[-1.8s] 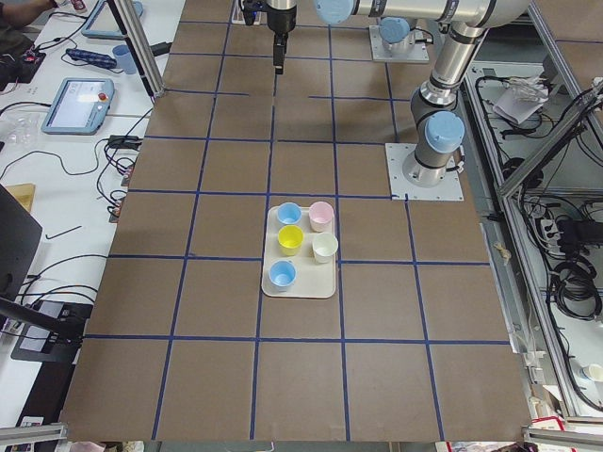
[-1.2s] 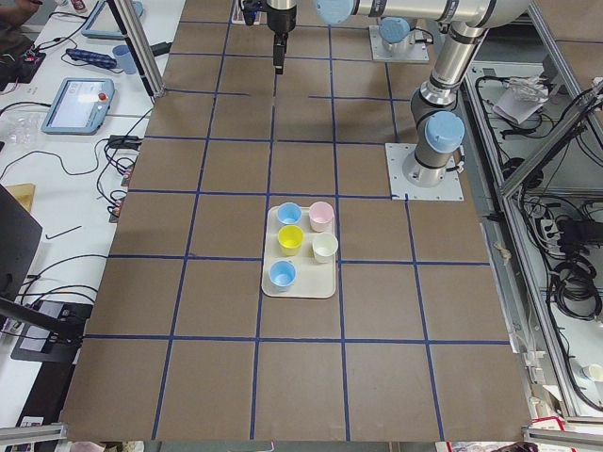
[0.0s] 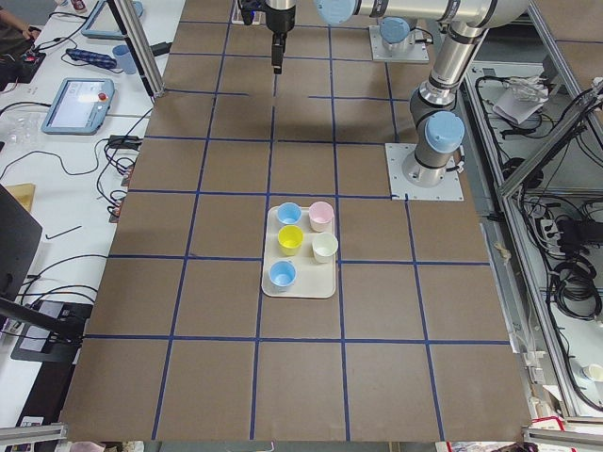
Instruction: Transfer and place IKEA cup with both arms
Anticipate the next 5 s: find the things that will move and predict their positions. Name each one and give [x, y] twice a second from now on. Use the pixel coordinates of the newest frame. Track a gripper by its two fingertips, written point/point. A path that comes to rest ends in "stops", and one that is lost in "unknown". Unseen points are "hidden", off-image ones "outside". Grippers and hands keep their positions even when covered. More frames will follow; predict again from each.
robot's left gripper: [278, 74]/[281, 54] [280, 74]/[281, 48] [283, 70]/[282, 40] [283, 60]/[281, 29] [279, 37]/[276, 4] [271, 27]/outside [274, 16]/outside [282, 7]/outside [286, 3]/outside [284, 0]/outside outside

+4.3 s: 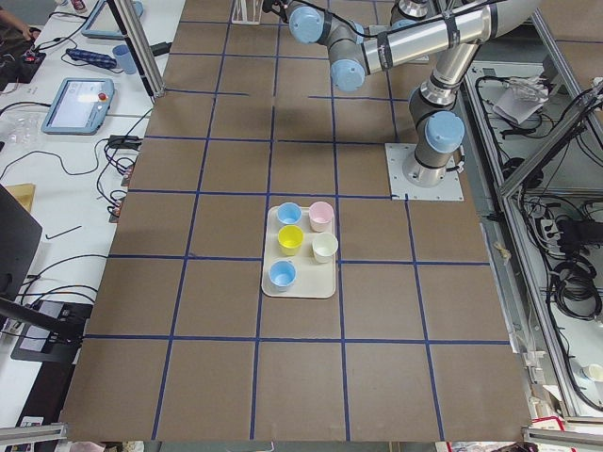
robot's left gripper: [284, 1]/outside outside outside outside outside outside outside outside [267, 11]/[267, 9] [259, 62]/[259, 61] [266, 132]/[267, 131]
robot's right gripper: outside outside outside outside outside outside outside outside/[307, 5] [308, 5]/[310, 12] [307, 1]/outside outside

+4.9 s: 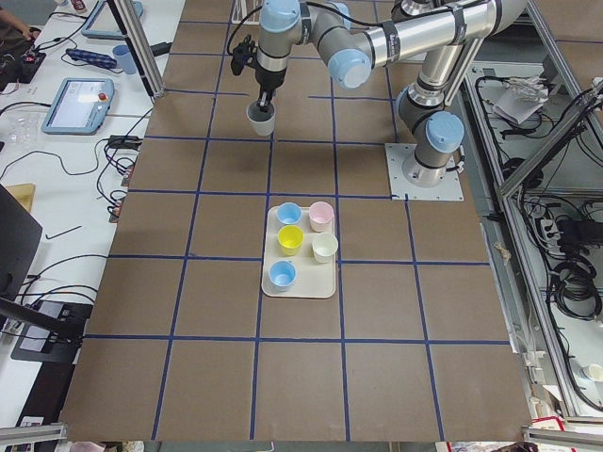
grey plastic cup: [261, 119] [284, 173] [307, 228] [319, 265] [319, 277] stops
robot's left gripper: [264, 111]/[264, 110] [279, 183]/[279, 182] [315, 233]/[315, 232] [324, 260]/[324, 258] [324, 271]/[324, 270] [322, 271]/[322, 269] [320, 267]/[321, 266] [318, 267]/[319, 266] [313, 274]/[319, 258] [293, 240]/[302, 219] [290, 155]/[295, 133]

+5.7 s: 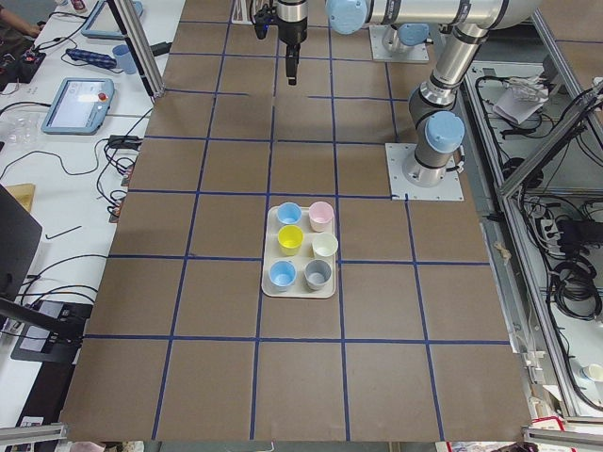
robot's left gripper: [292, 84]/[295, 65] [282, 74]/[284, 54] [291, 73]/[294, 54] stops

